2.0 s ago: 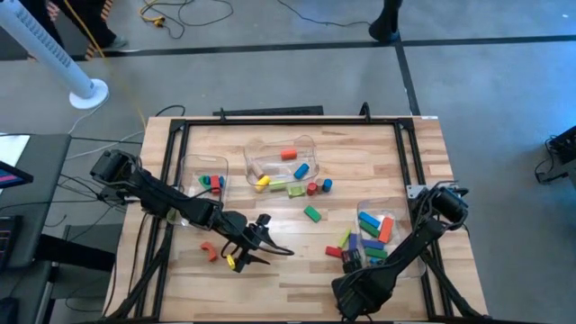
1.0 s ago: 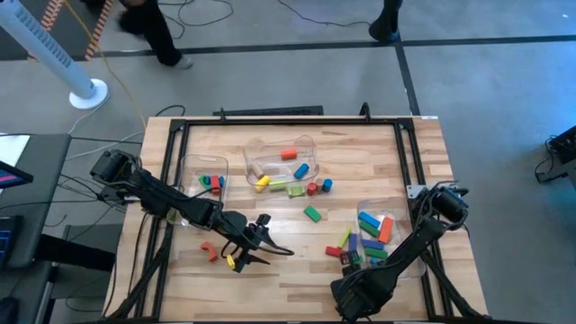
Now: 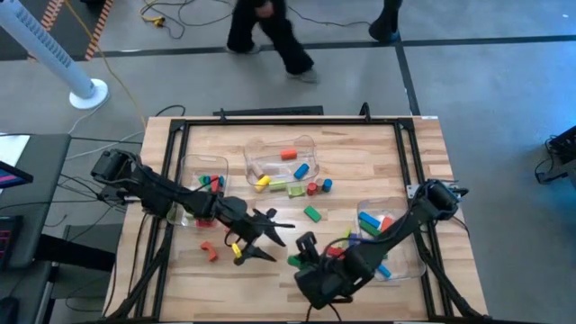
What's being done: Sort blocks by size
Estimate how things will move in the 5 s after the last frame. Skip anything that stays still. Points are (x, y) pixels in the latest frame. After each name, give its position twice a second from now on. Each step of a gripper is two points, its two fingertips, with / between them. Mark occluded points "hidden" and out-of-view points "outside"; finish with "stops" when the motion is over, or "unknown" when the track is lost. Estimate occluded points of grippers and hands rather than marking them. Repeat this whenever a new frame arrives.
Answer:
green cylinder block: (295, 262) (284, 259) (275, 254) (275, 252) (275, 250) (276, 228) (274, 184) (275, 162) (278, 161) (277, 164) (278, 168)
robot's left gripper: (284, 249)/(276, 262) (284, 249)/(276, 263) (283, 249)/(275, 263) (281, 252)/(276, 260) (281, 253)/(276, 260) (281, 235)/(277, 243) (279, 183)/(279, 190) (278, 160)/(279, 166) (281, 162)/(282, 168) (276, 164)/(277, 170) (275, 164)/(276, 171)
robot's right gripper: (300, 266)/(296, 257) (287, 262)/(282, 253) (279, 256)/(275, 247) (278, 254)/(274, 245) (280, 253)/(276, 242) (306, 240)/(305, 224) (322, 246)/(323, 231) (323, 245)/(324, 230) (323, 245)/(324, 230) (326, 244)/(328, 229) (327, 245)/(330, 229)

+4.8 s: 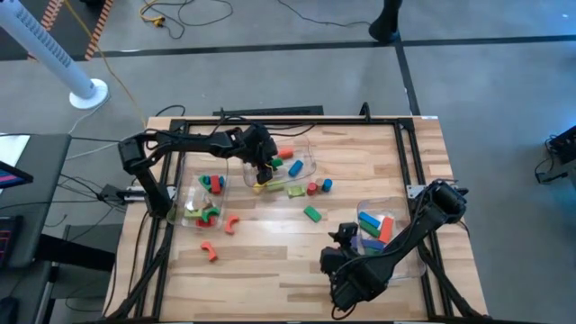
robot's left gripper: (275, 164)/(276, 170) (275, 163)/(276, 172) (273, 158)/(273, 169) (244, 194)/(241, 207) (240, 212)/(237, 226) (246, 222)/(242, 236) stops
robot's right gripper: (327, 245)/(329, 230) (328, 244)/(330, 229) (327, 244)/(330, 229) (325, 239)/(329, 224) (320, 225)/(324, 211) (320, 221)/(324, 206) (329, 211)/(333, 199) (332, 200)/(335, 188) (331, 190)/(335, 178) (338, 194)/(342, 183) (330, 191)/(334, 178)

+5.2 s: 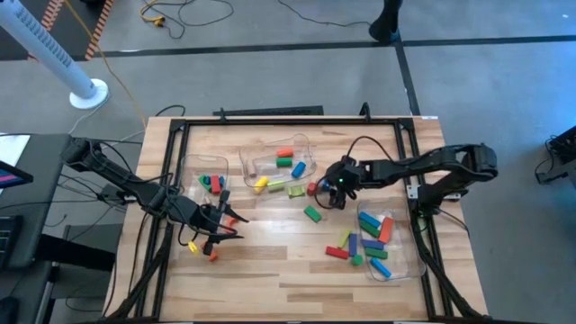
blue cylinder block: (327, 185) (327, 185) (324, 189) (321, 193) (312, 206) (295, 225) (284, 227) (279, 225) stops
robot's left gripper: (248, 223)/(244, 237) (248, 223)/(244, 237) (248, 222)/(245, 236) (250, 218)/(247, 232) (269, 216)/(266, 230) (277, 217)/(272, 229) (277, 221)/(271, 233) (278, 223)/(272, 235) (288, 227)/(282, 239) (288, 226)/(283, 235) (286, 224)/(282, 232)
robot's right gripper: (327, 191)/(331, 178) (324, 188)/(327, 177) (324, 189)/(326, 181) (326, 196)/(328, 187) (312, 213)/(313, 203) (296, 233)/(294, 222) (284, 233)/(282, 221) (279, 232)/(276, 220) (282, 231)/(280, 219) (284, 231)/(282, 219) (287, 226)/(285, 212)

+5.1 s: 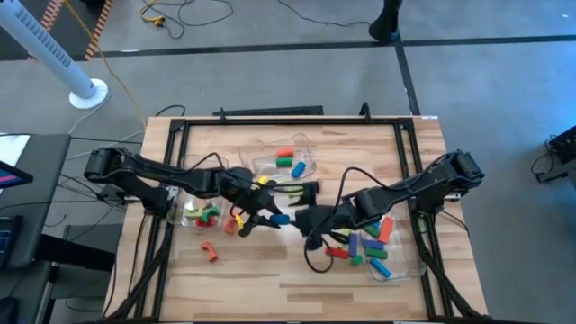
blue cylinder block: (280, 219) (271, 171) (268, 165) (268, 171) (273, 170) stops
robot's left gripper: (284, 221)/(281, 229) (273, 171)/(274, 178) (268, 165)/(269, 171) (268, 166)/(269, 174) (268, 165)/(270, 174) (267, 180)/(266, 191) (252, 221)/(247, 232) (248, 236)/(244, 247) (254, 245)/(249, 256) (254, 246)/(249, 257) (249, 244)/(244, 255)
robot's right gripper: (289, 222)/(288, 206) (312, 227)/(312, 209) (326, 247)/(326, 230) (324, 245)/(326, 228) (319, 236)/(323, 220) (318, 233)/(322, 218) (320, 239)/(323, 223) (323, 246)/(324, 230) (332, 257)/(333, 240) (338, 252)/(339, 236) (333, 253)/(334, 237)

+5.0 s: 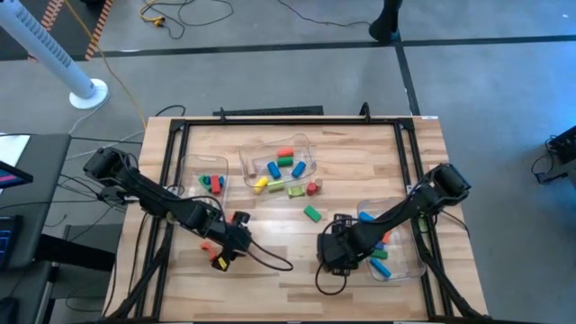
robot's left gripper: (249, 244)/(245, 255) (233, 231)/(229, 242) (233, 226)/(229, 237) (232, 228)/(230, 236) (230, 228)/(227, 235) (233, 233)/(232, 234) (241, 243)/(240, 244) (206, 244)/(204, 249) (211, 242)/(206, 253) (214, 241)/(210, 247) (220, 252)/(219, 254)
robot's right gripper: (334, 253)/(335, 237) (329, 254)/(330, 237) (326, 254)/(327, 238) (326, 254)/(326, 238) (325, 255)/(325, 238) (324, 255)/(325, 239) (322, 257)/(322, 241) (317, 258)/(317, 241) stops

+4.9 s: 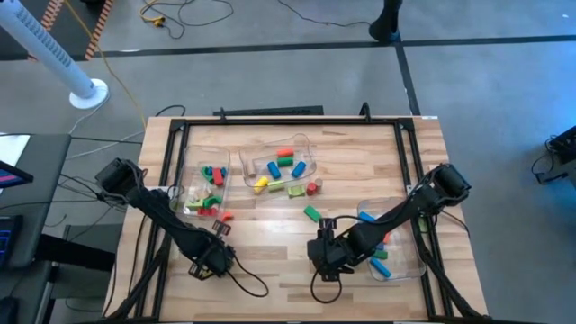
orange-red arch block: hidden hidden hidden (240, 236) (237, 221) (237, 205) (237, 191) (231, 175) (216, 162) (210, 162) (204, 161)
robot's left gripper: (218, 251)/(217, 252) (233, 258)/(231, 260) (242, 249)/(241, 252) (243, 232)/(242, 235) (240, 213)/(240, 216) (240, 197)/(240, 200) (239, 182)/(239, 185) (233, 167)/(234, 170) (214, 156)/(215, 159) (204, 155)/(205, 157) (202, 155)/(204, 158)

